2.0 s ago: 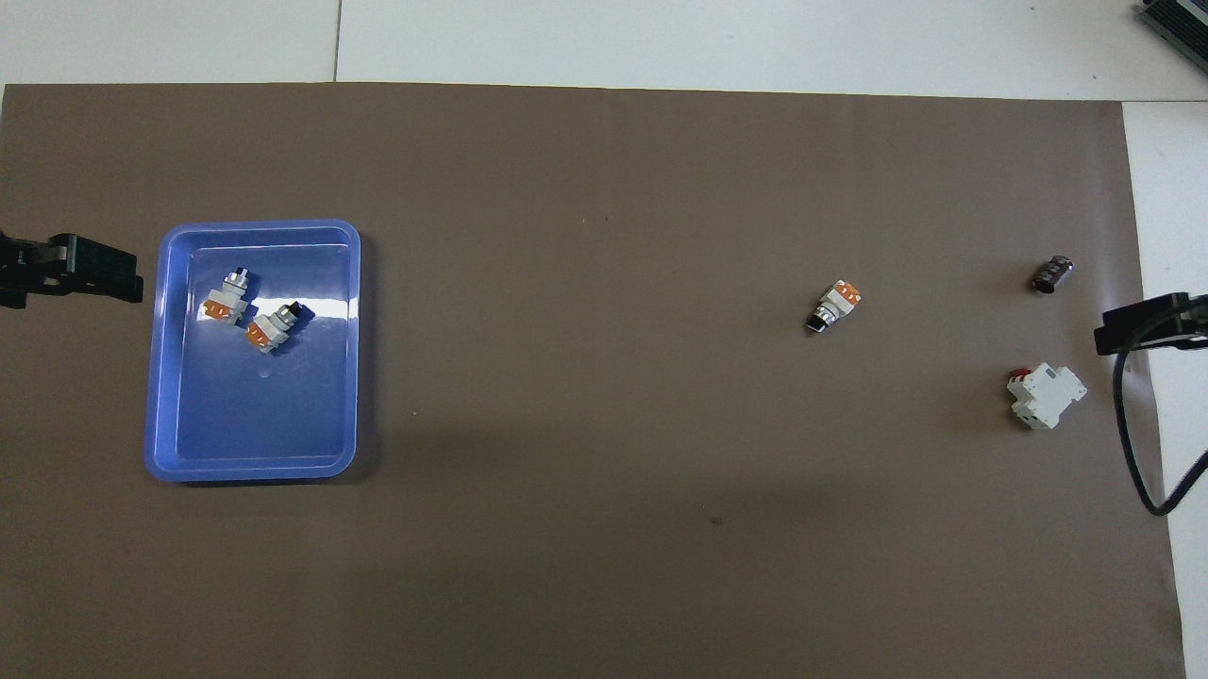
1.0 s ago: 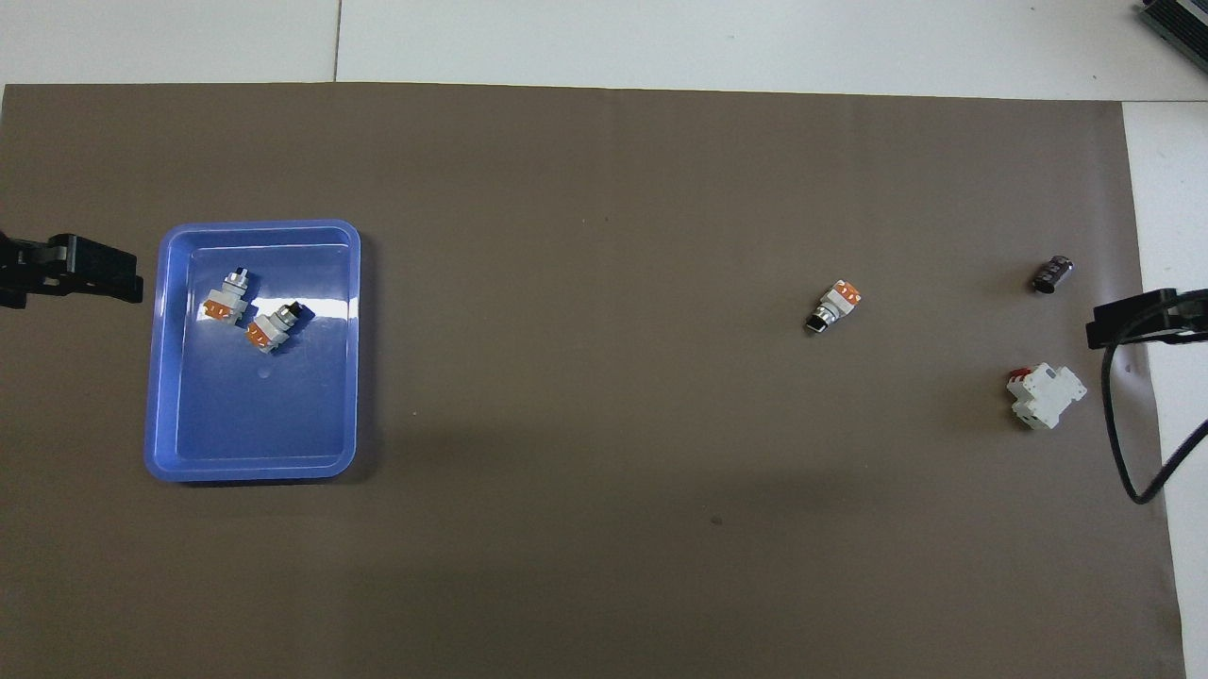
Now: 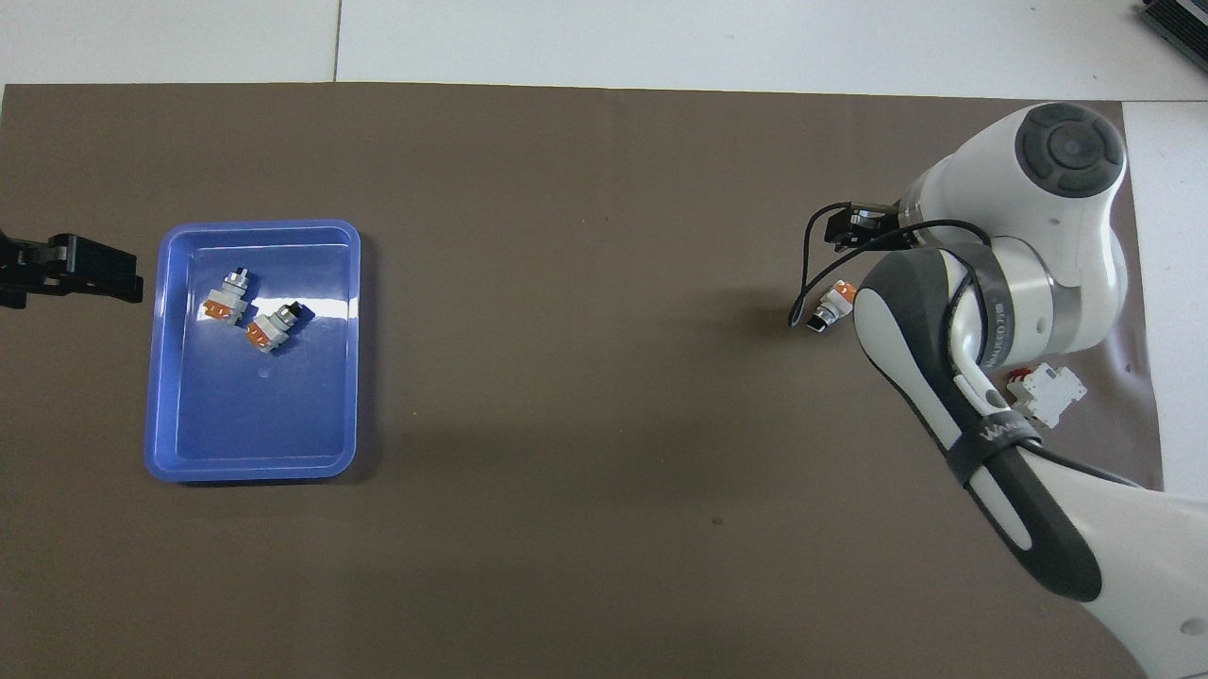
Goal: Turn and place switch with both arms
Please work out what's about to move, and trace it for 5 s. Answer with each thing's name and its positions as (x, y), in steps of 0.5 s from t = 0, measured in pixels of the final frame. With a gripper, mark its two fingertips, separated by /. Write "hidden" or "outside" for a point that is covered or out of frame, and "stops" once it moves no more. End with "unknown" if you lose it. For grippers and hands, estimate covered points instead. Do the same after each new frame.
white and orange rotary switch: (834, 306) (834, 306) (834, 306) (845, 307) (825, 289) (670, 297) (590, 309) (565, 319) (550, 319) stops
robot's left gripper: (130, 289)/(19, 295) (130, 289)/(19, 295) (130, 289)/(19, 295) (130, 289)/(19, 295) (130, 289)/(19, 295) (130, 289)/(19, 295) (155, 291)/(44, 293) (253, 277)/(169, 310) (394, 276)/(324, 342) (463, 259)/(410, 335) (550, 289)/(508, 347)
robot's right gripper: (892, 273)/(825, 253) (867, 323)/(809, 296) (850, 314)/(811, 291) (852, 310)/(825, 297) (822, 297)/(798, 270) (661, 333)/(644, 287) (577, 338)/(571, 285) (553, 348)/(547, 295) (544, 346)/(540, 293) (545, 346)/(541, 293) (552, 340)/(548, 287)

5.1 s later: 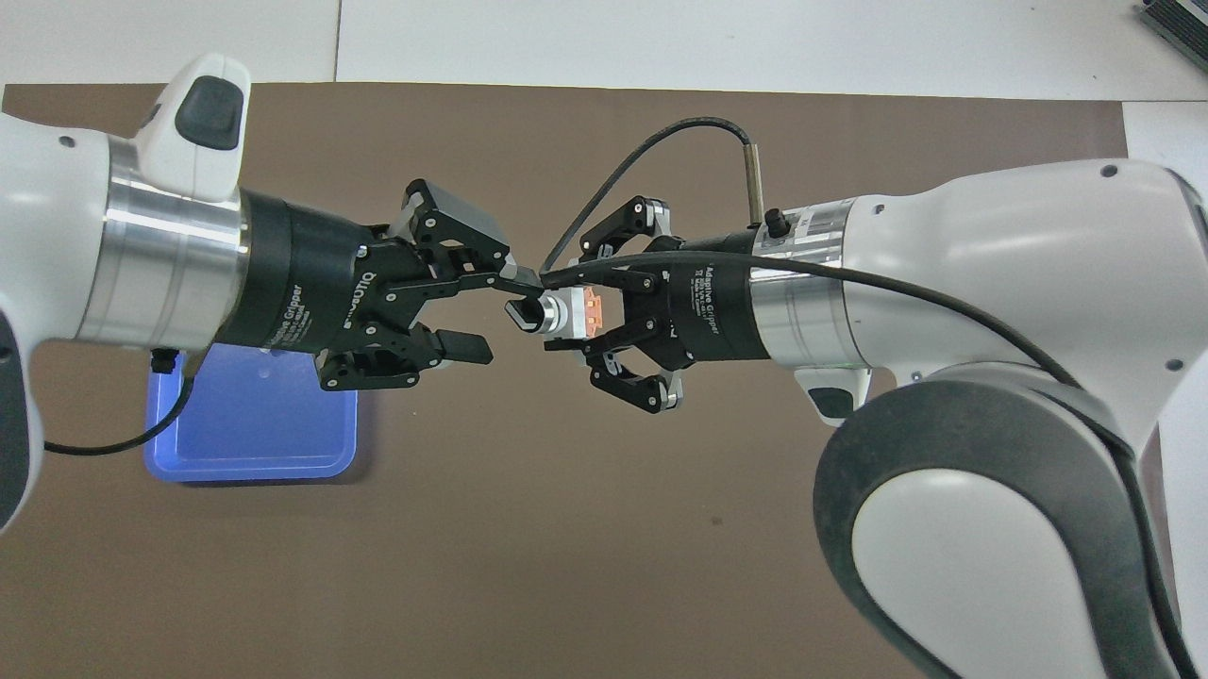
white and orange rotary switch: (557, 311) (562, 307) (566, 304) (569, 307) (574, 314) (578, 321) (579, 327) (591, 335) (591, 344) (594, 352) (558, 365)
robot's left gripper: (552, 289)/(514, 342) (534, 271)/(516, 300) (532, 280)/(520, 299) (545, 303)/(532, 318) (547, 313)/(539, 322) (550, 326)/(541, 330) (551, 333)/(542, 331) (560, 348)/(552, 341) (560, 354)/(552, 346) (566, 365)/(558, 357) (554, 386)/(547, 379)
robot's right gripper: (552, 340)/(548, 287) (556, 335)/(553, 282) (558, 333)/(555, 281) (561, 338)/(558, 286) (565, 342)/(561, 291) (569, 351)/(565, 300) (571, 354)/(567, 303) (582, 366)/(577, 316) (582, 370)/(577, 321) (579, 377)/(572, 313) (583, 385)/(572, 269)

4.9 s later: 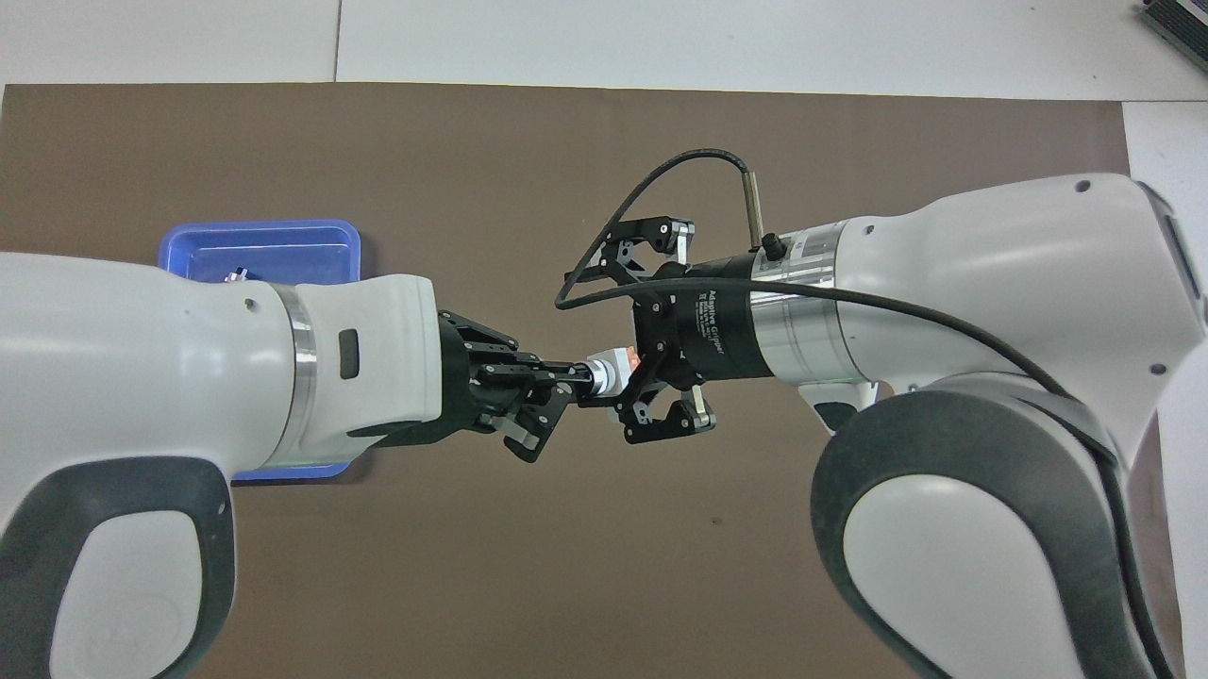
white and orange rotary switch: (604, 373) (415, 341) (281, 358) (247, 407) (262, 368) (286, 364) stops
robot's left gripper: (574, 385)/(566, 378) (393, 348)/(385, 344) (222, 376)/(213, 373) (228, 410)/(219, 409) (218, 367)/(170, 363) (223, 298)/(143, 306) (232, 318)/(131, 328) (264, 384)/(139, 380) (229, 314)/(108, 324) (196, 286)/(78, 301) (184, 282)/(65, 297)
robot's right gripper: (582, 395)/(570, 281) (630, 432)/(591, 322) (799, 402)/(714, 340) (1020, 306)/(923, 286) (1158, 319)/(1045, 309) (1205, 319)/(1093, 304) (1184, 338)/(1071, 329) (1189, 354)/(1076, 349) stops

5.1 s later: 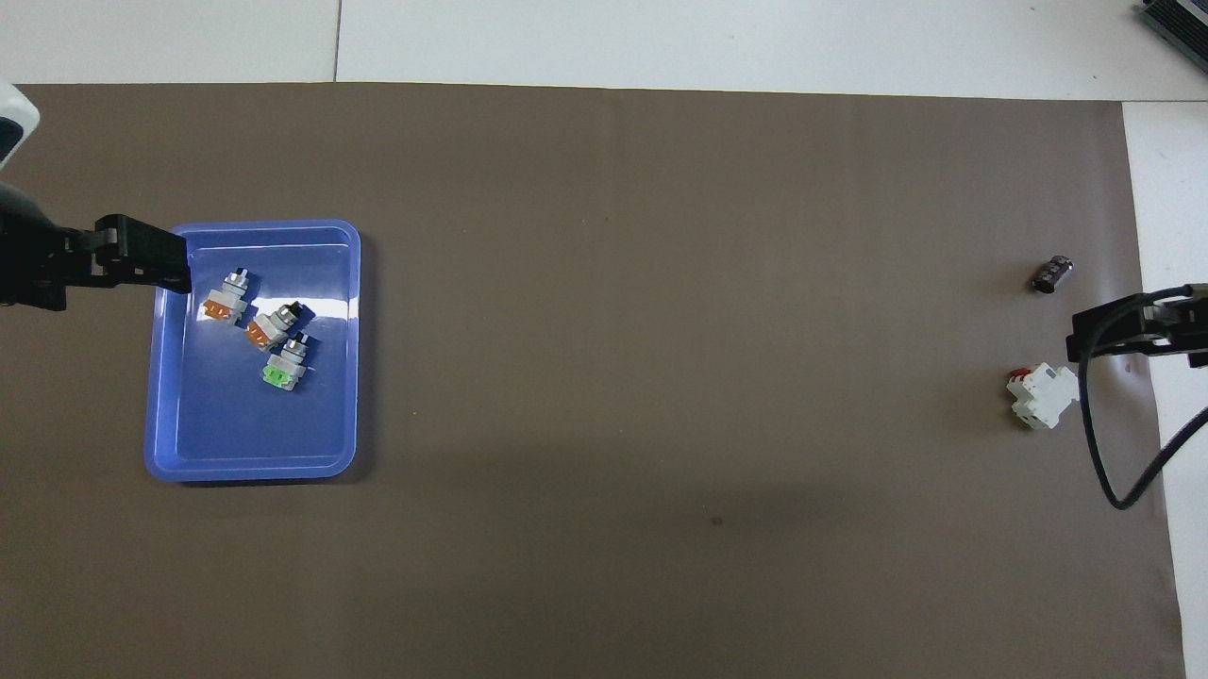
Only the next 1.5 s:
robot's left gripper: (179, 280)/(60, 296) (109, 268)/outside (92, 239)/outside (120, 272)/(5, 266)

